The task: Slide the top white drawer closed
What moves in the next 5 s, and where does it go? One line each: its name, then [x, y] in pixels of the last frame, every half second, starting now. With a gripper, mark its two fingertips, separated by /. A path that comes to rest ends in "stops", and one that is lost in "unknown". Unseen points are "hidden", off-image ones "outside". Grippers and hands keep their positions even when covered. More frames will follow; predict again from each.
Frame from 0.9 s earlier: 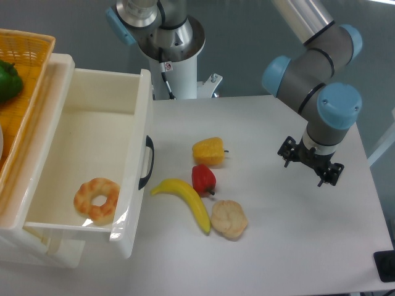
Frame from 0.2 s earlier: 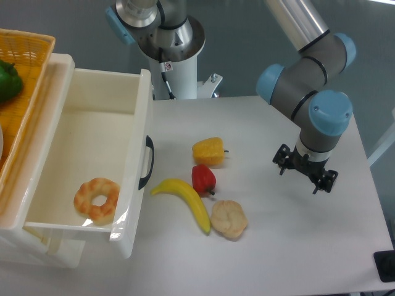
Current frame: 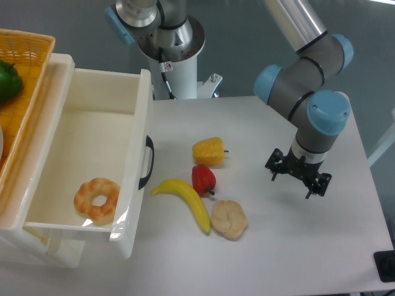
white drawer with black handle: [90, 159] [90, 159] [90, 159] [90, 159] [90, 159] [90, 159] [90, 159] [85, 157] [78, 156] [68, 155] [53, 155]
orange ring donut: [97, 200] [97, 200] [97, 200] [97, 200] [97, 200] [97, 200] [97, 200] [93, 199] [86, 198] [74, 197] [56, 197]
gripper: [306, 195]/[275, 178] [279, 201]/[246, 189] [232, 209]/[206, 200] [202, 181]/[202, 181] [183, 168]/[183, 168] [172, 170]/[172, 170] [159, 165]/[159, 165] [151, 158]/[151, 158] [144, 153]/[144, 153] [134, 152]/[134, 152] [113, 153]/[113, 153]

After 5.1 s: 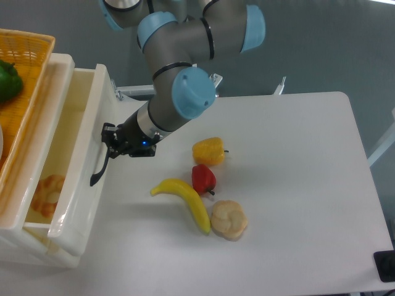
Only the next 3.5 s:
white drawer with black handle: [51, 155] [40, 155] [31, 154] [27, 155] stops
orange ring donut: [54, 197] [43, 196] hidden hidden hidden hidden hidden hidden
gripper: [111, 154]/[111, 154] [101, 154]/[101, 154] [91, 152]/[91, 152] [84, 151]/[84, 151] [104, 164]/[96, 161] [185, 182]/[157, 173] [246, 189]/[210, 177] [290, 194]/[258, 178]

